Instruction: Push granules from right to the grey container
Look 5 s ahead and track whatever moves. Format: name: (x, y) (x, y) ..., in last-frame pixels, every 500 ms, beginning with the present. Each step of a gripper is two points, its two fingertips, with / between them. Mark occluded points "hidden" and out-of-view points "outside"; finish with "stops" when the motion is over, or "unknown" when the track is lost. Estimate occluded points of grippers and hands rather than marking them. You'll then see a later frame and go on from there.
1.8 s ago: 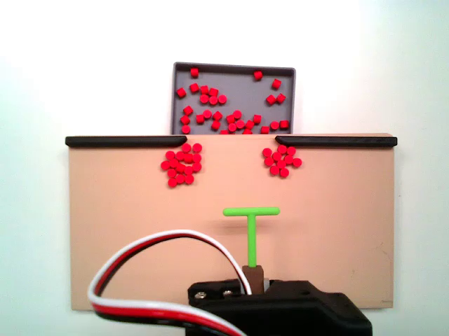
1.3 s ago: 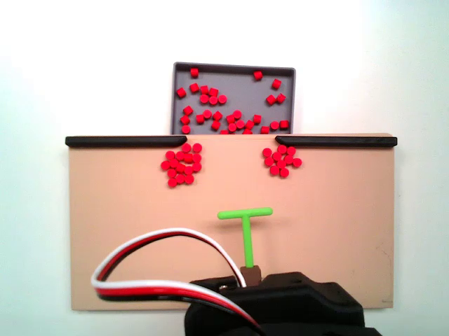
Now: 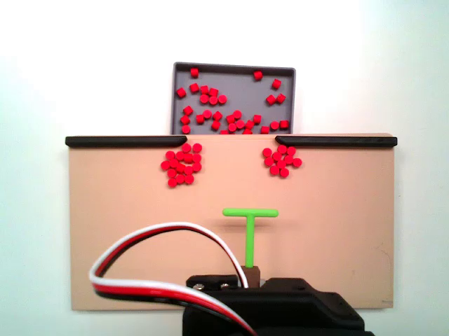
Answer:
green T-shaped pusher with brown handle: (250, 246) (248, 251) (290, 259) (318, 243) (346, 228) (366, 214) (361, 203) (355, 192) (343, 187) (333, 183) (333, 183)
black robot gripper: (236, 281)/(264, 281) (239, 283)/(267, 279) (298, 297)/(325, 283) (332, 278)/(353, 259) (367, 258)/(381, 234) (393, 240)/(403, 213) (387, 228)/(396, 201) (381, 217)/(390, 190) (370, 211)/(378, 186) (361, 205)/(369, 181) (361, 205)/(369, 181)

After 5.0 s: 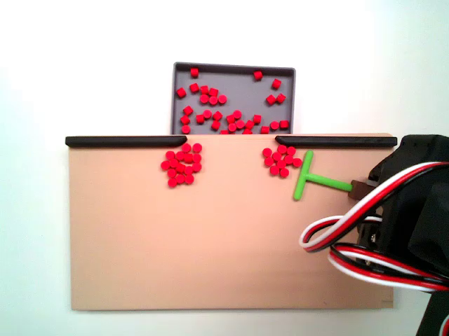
green T-shaped pusher with brown handle: (333, 183) (332, 182) (328, 179) (324, 178) (322, 177) (320, 178) (317, 178) (314, 179) (310, 179) (308, 179) (306, 180)
cluster of red granules: (281, 160) (281, 160) (281, 160) (279, 160) (278, 160) (277, 160) (275, 160) (273, 159) (271, 159) (268, 158) (267, 157)
black robot gripper: (361, 205)/(369, 181) (360, 204)/(368, 180) (356, 202)/(365, 177) (353, 201)/(362, 176) (351, 201)/(360, 176) (349, 202)/(358, 177) (346, 203)/(355, 177) (342, 203)/(351, 178) (338, 204)/(347, 179) (333, 205)/(343, 180) (329, 206)/(339, 181)

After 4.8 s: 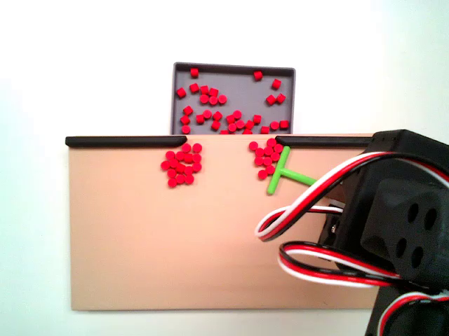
green T-shaped pusher with brown handle: (306, 180) (306, 180) (300, 183) (298, 182) (295, 182) (293, 182) (290, 183) (289, 183) (289, 181) (284, 179) (281, 180)
cluster of red granules: (267, 157) (267, 157) (264, 156) (263, 158) (261, 157) (261, 157) (260, 156) (260, 156) (259, 156) (255, 155) (251, 155)
black robot gripper: (329, 206)/(340, 181) (328, 206)/(339, 181) (322, 209)/(332, 184) (319, 209)/(330, 184) (316, 209)/(327, 184) (313, 210)/(325, 186) (310, 211)/(323, 188) (309, 212)/(322, 189) (307, 211)/(321, 188) (302, 209)/(317, 187) (298, 211)/(313, 188)

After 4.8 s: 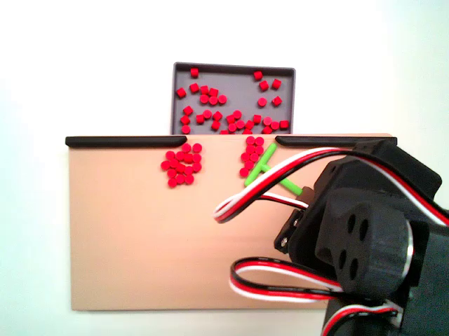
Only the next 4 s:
green T-shaped pusher with brown handle: (282, 180) (279, 179) (276, 178) (274, 177) (279, 193) (284, 209) (264, 252) (252, 275) (240, 276)
cluster of red granules: (252, 155) (250, 154) (249, 153) (247, 152) (244, 153) stops
black robot gripper: (300, 211)/(314, 188) (295, 211)/(311, 188) (293, 209)/(308, 188) (289, 209)/(305, 187) (296, 228)/(313, 205) (302, 247)/(322, 224) (263, 288)/(290, 278) (238, 308)/(269, 307) (224, 308)/(256, 309)

